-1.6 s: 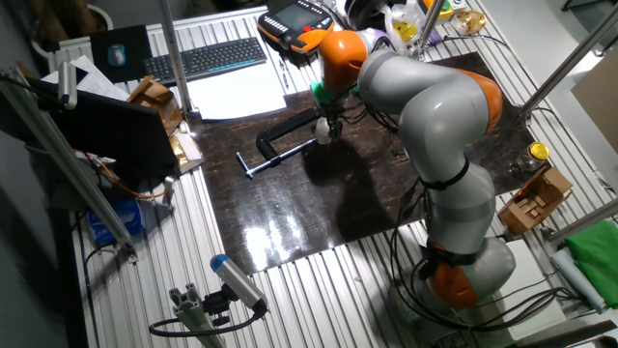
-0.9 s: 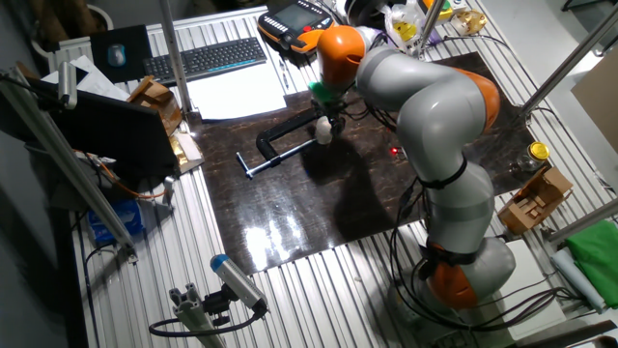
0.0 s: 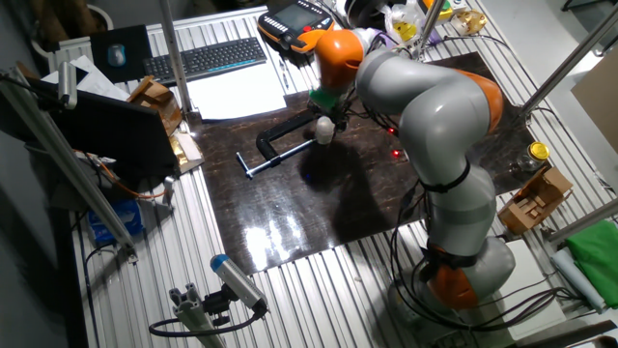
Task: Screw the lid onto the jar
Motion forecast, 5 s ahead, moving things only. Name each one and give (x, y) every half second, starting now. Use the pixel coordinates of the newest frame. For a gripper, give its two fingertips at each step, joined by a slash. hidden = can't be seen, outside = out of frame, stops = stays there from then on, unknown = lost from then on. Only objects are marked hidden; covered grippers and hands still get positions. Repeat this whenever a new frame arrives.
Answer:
gripper: (314, 116)/(334, 130) (313, 117)/(335, 128) (313, 119)/(336, 126) (312, 120)/(336, 125) (313, 122)/(337, 123) (313, 125)/(336, 122) (313, 126)/(336, 120) stops

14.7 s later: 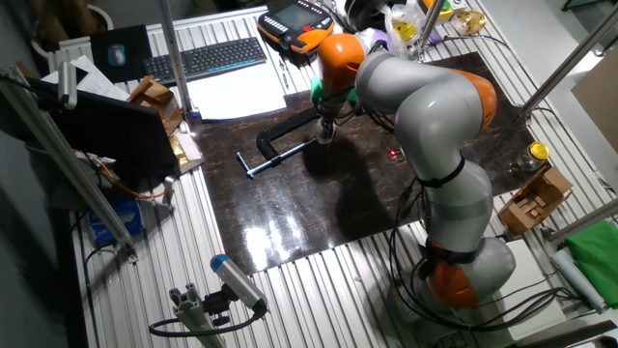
gripper: (323, 119)/(323, 136) (323, 119)/(322, 136) (324, 119)/(322, 136) (324, 116)/(323, 137) (322, 115)/(324, 136) (320, 115)/(326, 136) (318, 115)/(328, 135) (316, 115)/(330, 133) (315, 116)/(332, 132) stops

